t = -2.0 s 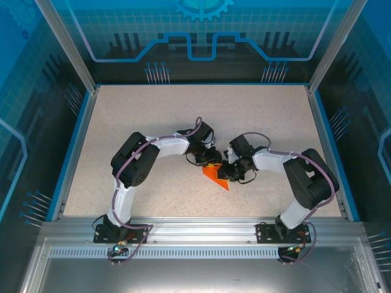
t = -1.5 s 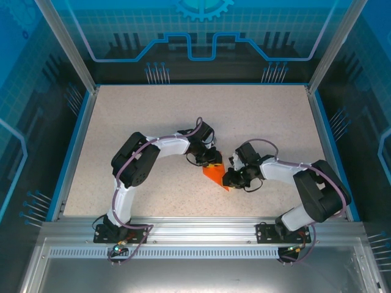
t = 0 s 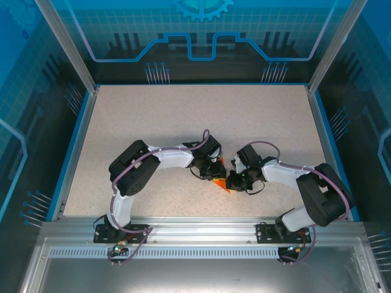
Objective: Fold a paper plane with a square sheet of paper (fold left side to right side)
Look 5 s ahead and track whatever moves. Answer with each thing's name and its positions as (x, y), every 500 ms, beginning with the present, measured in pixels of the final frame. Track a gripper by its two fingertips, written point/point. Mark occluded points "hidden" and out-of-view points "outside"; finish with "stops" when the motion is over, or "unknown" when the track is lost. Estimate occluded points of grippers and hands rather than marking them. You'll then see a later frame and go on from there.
orange folded paper: (214, 169) (214, 169) (214, 169) (217, 171) (218, 172) (218, 172) (217, 165) (211, 130) (210, 123) (210, 123) hidden
robot's left gripper: (220, 179)/(224, 179) (214, 167)/(218, 166) (204, 151)/(207, 150) (192, 139)/(199, 137) (202, 165)/(209, 162) (212, 163)/(217, 161) (215, 159)/(216, 158) (205, 112)/(206, 112) (207, 110)/(208, 110) (207, 112)/(209, 112) (172, 124)/(186, 124)
robot's right gripper: (227, 189)/(228, 189) (227, 189)/(228, 189) (227, 189)/(228, 189) (229, 184)/(236, 185) (232, 164)/(244, 167) (234, 162)/(245, 165) (237, 155)/(247, 160) (235, 136)/(239, 140) (217, 135)/(217, 133) (215, 137)/(215, 137) (217, 138)/(218, 138)

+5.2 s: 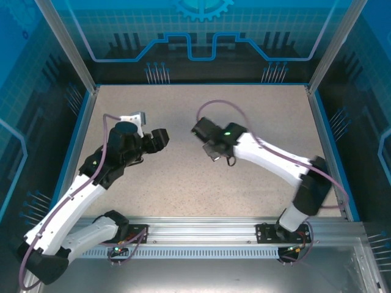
orange folded paper: hidden (210, 153) (211, 155) (213, 157) (213, 157) (212, 159) (212, 162) (214, 163) (214, 164) stops
robot's left gripper: (150, 135)/(165, 132) (142, 140)/(159, 135) (146, 142)/(162, 137) (179, 153)/(192, 147) (200, 157)/(208, 153) (206, 151)/(207, 151) (206, 156)/(206, 156) (207, 157)/(208, 157) (198, 154)/(204, 153) (205, 168)/(210, 168) (207, 175)/(211, 175)
robot's right gripper: (219, 146)/(220, 146) (216, 157)/(216, 155) (209, 175)/(219, 161) (217, 164)/(236, 159) (229, 162)/(242, 165) (228, 159)/(238, 163) (222, 149)/(229, 151) (221, 151)/(223, 153) (223, 151)/(223, 151) (221, 154)/(221, 154) (221, 156)/(223, 157)

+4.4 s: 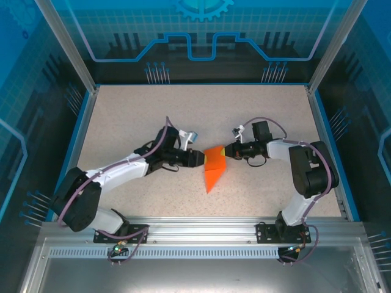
robot's left gripper: (201, 160)/(206, 160) (207, 175)/(211, 175) (207, 176)/(210, 176) (208, 173)/(212, 173) (205, 170)/(212, 170) (208, 180)/(219, 188) (208, 177)/(220, 185) (209, 179)/(216, 184) (212, 181)/(215, 183) (212, 178)/(213, 179) (210, 174)/(210, 174)
robot's right gripper: (221, 154)/(221, 154) (222, 155)/(223, 156) (222, 162)/(226, 164) (221, 164)/(228, 167) (224, 167)/(225, 167) (224, 166)/(225, 167) (223, 165)/(225, 166) (223, 166)/(225, 167) (222, 164)/(227, 168) (232, 156)/(243, 161) (225, 162)/(235, 167)

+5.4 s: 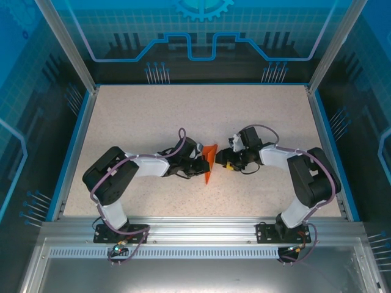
robot's left gripper: (209, 170)/(209, 170) (210, 169)/(210, 168) (210, 169)/(211, 169) (208, 169)/(211, 167) (197, 160)/(201, 157) (203, 159)/(206, 157) (205, 158)/(207, 156) (205, 158)/(205, 157) stops
robot's right gripper: (215, 162)/(223, 166) (210, 159)/(218, 162) (209, 157)/(215, 160) (209, 158)/(215, 160) (209, 158)/(215, 160) (209, 158)/(215, 160) (209, 158)/(215, 160) (209, 157)/(215, 160) (208, 157)/(215, 160) (212, 157)/(219, 160) (207, 155)/(211, 157)

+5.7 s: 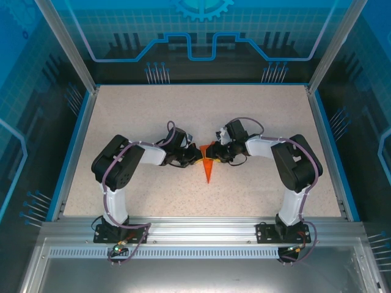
robot's right gripper: (205, 157)/(210, 159) (206, 158)/(211, 160) (205, 156)/(211, 158) (201, 169)/(206, 171) (199, 173)/(204, 175) (198, 174)/(204, 176) (198, 174)/(204, 177) (198, 175)/(204, 177) (200, 174)/(207, 176) (198, 181)/(205, 183) (198, 181)/(204, 183)

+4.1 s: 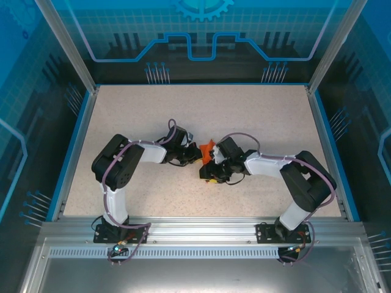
robot's left gripper: (201, 158)/(202, 158) (201, 157)/(202, 157) (201, 157)/(202, 157) (201, 157)/(201, 157) (201, 157)/(201, 157) (189, 156)/(192, 154) (200, 167)/(202, 166) (209, 171)/(212, 170) (209, 175)/(211, 174) stops
robot's right gripper: (200, 178)/(206, 180) (198, 181)/(205, 183) (198, 181)/(205, 183) (203, 155)/(208, 157) (204, 157)/(210, 159) (204, 158)/(210, 160) (204, 157)/(210, 160) (204, 157)/(210, 160) (204, 157)/(210, 160) (204, 157)/(210, 159) (204, 154)/(210, 156)

